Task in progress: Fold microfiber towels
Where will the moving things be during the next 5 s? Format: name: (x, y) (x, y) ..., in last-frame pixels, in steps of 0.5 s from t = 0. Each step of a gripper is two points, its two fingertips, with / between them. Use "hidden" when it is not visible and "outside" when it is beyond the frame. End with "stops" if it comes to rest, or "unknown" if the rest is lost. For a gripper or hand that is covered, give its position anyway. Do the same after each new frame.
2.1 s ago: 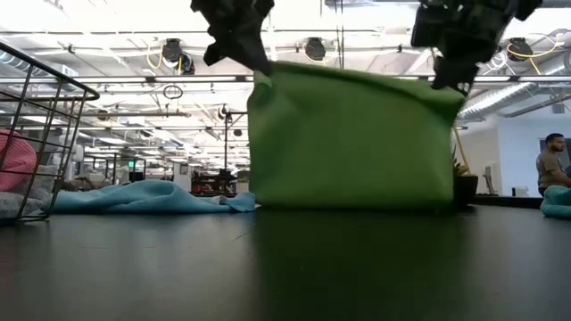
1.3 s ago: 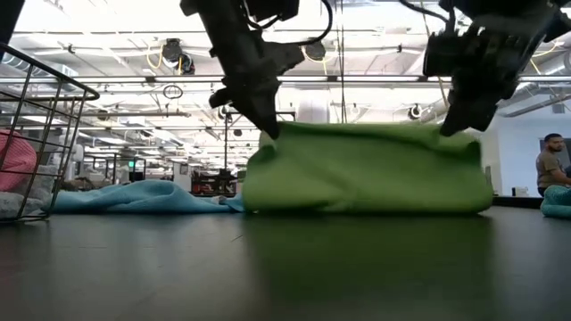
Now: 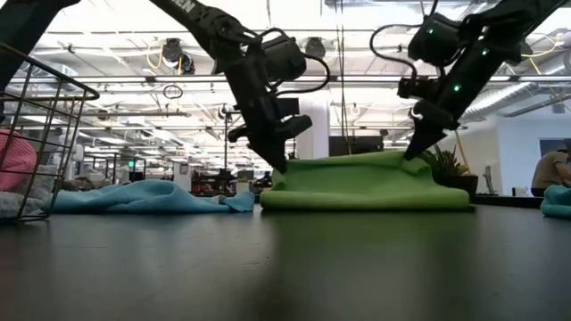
green microfiber towel: (361, 185) (362, 199) (362, 199) (362, 199) (362, 199) (362, 200) (362, 201) (362, 201) (364, 202) stops
robot's left gripper: (283, 171)/(283, 171) (276, 170)/(284, 170) (298, 186)/(303, 186) (297, 200)/(297, 200) (297, 200)/(297, 200) (297, 200)/(297, 200) (296, 200)/(296, 200) (295, 200)/(295, 200) (293, 202)/(293, 202) (282, 211)/(282, 211) (253, 222)/(253, 222)
robot's right gripper: (407, 158)/(407, 158) (408, 166)/(410, 163) (401, 156)/(403, 157) (403, 191)/(403, 191) (408, 183)/(408, 183) (406, 181)/(406, 181) (402, 197)/(402, 197) (391, 171)/(391, 171) (415, 191)/(415, 191) (433, 213)/(433, 213) (475, 216)/(475, 216)

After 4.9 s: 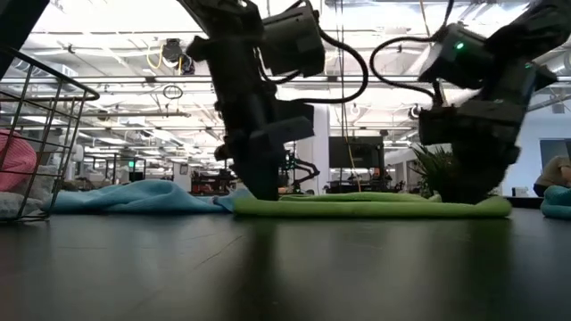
green microfiber towel: (368, 206) (354, 205) (344, 205) (345, 205) (350, 205) (357, 205) (357, 205) (343, 205) (333, 205) (339, 205) (354, 205)
robot's left gripper: (259, 223)/(259, 223) (264, 185)/(264, 185) (310, 176)/(311, 176) (308, 207)/(308, 207) (315, 217)/(315, 217) (315, 219)/(315, 219) (314, 221)/(314, 221) (290, 187)/(290, 187) (269, 192)/(269, 192) (269, 192)/(270, 192) (273, 173)/(273, 173)
robot's right gripper: (469, 219)/(469, 219) (439, 187)/(439, 187) (403, 188)/(403, 188) (401, 196)/(401, 196) (393, 191)/(393, 191) (398, 202)/(398, 202) (393, 181)/(393, 181) (391, 142)/(391, 142) (440, 174)/(440, 174) (481, 223)/(481, 223) (481, 196)/(481, 196)

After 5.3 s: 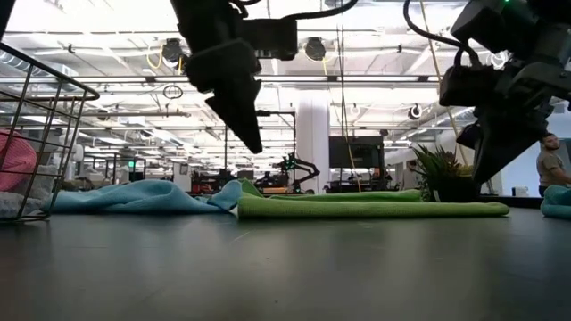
green microfiber towel: (362, 205) (362, 205) (362, 205) (362, 205) (362, 205) (361, 206) (360, 206) (360, 206) (359, 200) (350, 191) (353, 191)
robot's left gripper: (258, 151)/(258, 151) (249, 189)/(248, 190) (255, 195)/(254, 197) (250, 197)/(248, 199) (230, 218)/(228, 221) (244, 199)/(242, 202) (233, 211)/(229, 217) (234, 212)/(231, 216) (263, 171)/(263, 171) (283, 149)/(283, 149) (313, 143)/(313, 143)
robot's right gripper: (476, 182)/(476, 182) (473, 181)/(473, 181) (424, 165)/(424, 165) (414, 199)/(414, 199) (408, 206)/(408, 206) (409, 207)/(409, 207) (409, 206)/(409, 206) (408, 206)/(408, 206) (413, 208)/(413, 208) (391, 164)/(391, 164) (404, 103)/(404, 103)

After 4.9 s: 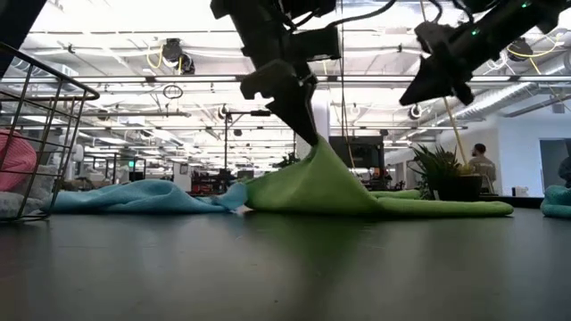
green microfiber towel: (353, 190) (353, 193) (350, 197) (350, 203) (353, 204) (356, 206) (354, 205) (350, 205) (346, 204) (406, 208) (430, 210)
robot's left gripper: (314, 141)/(314, 141) (294, 150)/(294, 150) (261, 167)/(261, 167) (231, 190)/(231, 190) (232, 189)/(233, 185) (256, 128)/(258, 126) (261, 132)/(263, 130) (267, 137)/(270, 137) (261, 145)/(264, 145) (274, 140)/(277, 140) (314, 145)/(317, 144)
robot's right gripper: (400, 103)/(400, 103) (403, 144)/(403, 144) (399, 167)/(399, 167) (423, 176)/(423, 176) (436, 175)/(436, 175) (444, 209)/(444, 209) (423, 202)/(423, 202) (370, 150)/(370, 150) (359, 208)/(359, 208) (505, 195)/(505, 195) (423, 159)/(423, 159)

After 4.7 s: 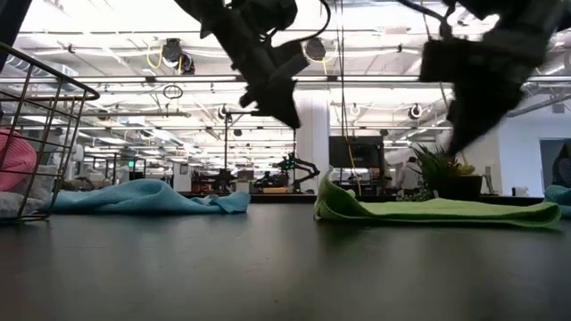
green microfiber towel: (430, 210) (430, 210) (412, 209) (400, 209) stops
robot's left gripper: (298, 127)/(301, 127) (314, 146)/(317, 144) (301, 154)/(304, 152) (283, 165)/(287, 163) (297, 168)/(303, 165) (289, 192)/(305, 186) (284, 193)/(302, 185) (284, 199)/(303, 192) (292, 209)/(310, 201) (303, 205)/(304, 204) (305, 201)/(306, 201)
robot's right gripper: (446, 157)/(446, 157) (434, 187)/(434, 187) (384, 209)/(384, 209) (379, 166)/(379, 166) (385, 172)/(391, 177) (387, 179)/(396, 185) (385, 195)/(395, 200) (378, 198)/(388, 205) (379, 199)/(387, 205) (383, 202)/(383, 202) (377, 181)/(377, 181)

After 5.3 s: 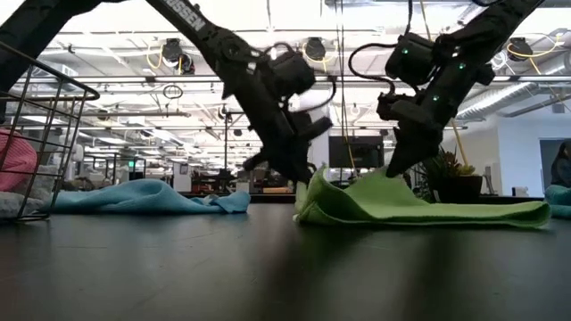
green microfiber towel: (401, 204) (397, 196) (393, 187) (406, 181) (421, 179) (414, 190) (390, 199) (364, 201) (353, 192) (349, 185) (350, 183)
robot's left gripper: (311, 186)/(311, 186) (307, 165)/(307, 165) (307, 156)/(307, 156) (311, 147)/(312, 147) (313, 134)/(313, 134) (335, 121)/(336, 121) (322, 170)/(323, 170) (303, 174)/(304, 174) (299, 168)/(299, 168) (299, 143)/(299, 143) (306, 146)/(306, 146)
robot's right gripper: (388, 176)/(388, 176) (391, 145)/(391, 145) (429, 131)/(429, 131) (478, 125)/(478, 125) (539, 120)/(539, 120) (512, 158)/(512, 158) (423, 186)/(423, 186) (388, 181)/(388, 181) (369, 157)/(369, 157) (377, 160)/(377, 160) (399, 140)/(399, 140)

